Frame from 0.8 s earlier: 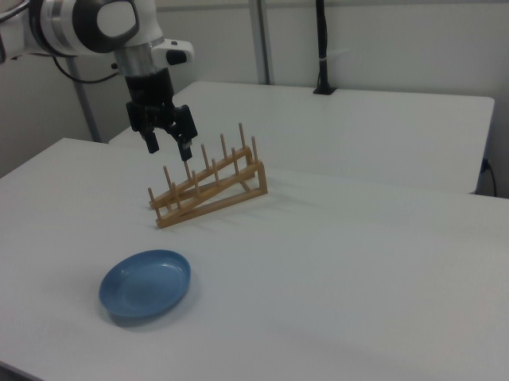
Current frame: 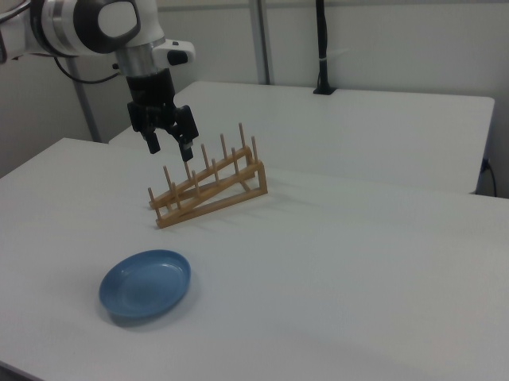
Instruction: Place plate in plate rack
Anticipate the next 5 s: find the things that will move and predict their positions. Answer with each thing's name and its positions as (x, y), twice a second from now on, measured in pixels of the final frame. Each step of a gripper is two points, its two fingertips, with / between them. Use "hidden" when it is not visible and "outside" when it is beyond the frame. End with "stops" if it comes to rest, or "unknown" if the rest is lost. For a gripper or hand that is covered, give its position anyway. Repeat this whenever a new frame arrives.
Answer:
blue plate: (145, 284) (145, 284) (145, 284) (148, 276) (159, 252) (169, 228) (178, 191) (185, 131) (193, 106) (201, 126) (202, 137)
gripper: (188, 159)/(158, 153) (208, 192)/(170, 189) (223, 265)/(187, 266) (203, 290)/(185, 291) (198, 288)/(194, 288) (209, 254)/(207, 254) (210, 175)/(208, 175) (201, 118)/(200, 118) (214, 102)/(213, 102) (214, 123)/(213, 123) (215, 130)/(214, 131)

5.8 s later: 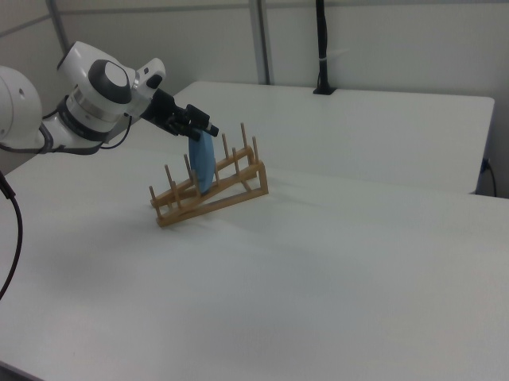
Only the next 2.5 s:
gripper: (217, 133)/(200, 137) (208, 133)/(188, 134) (185, 149)/(166, 145) (174, 161)/(144, 157) (182, 160)/(147, 155) (182, 163)/(147, 157)

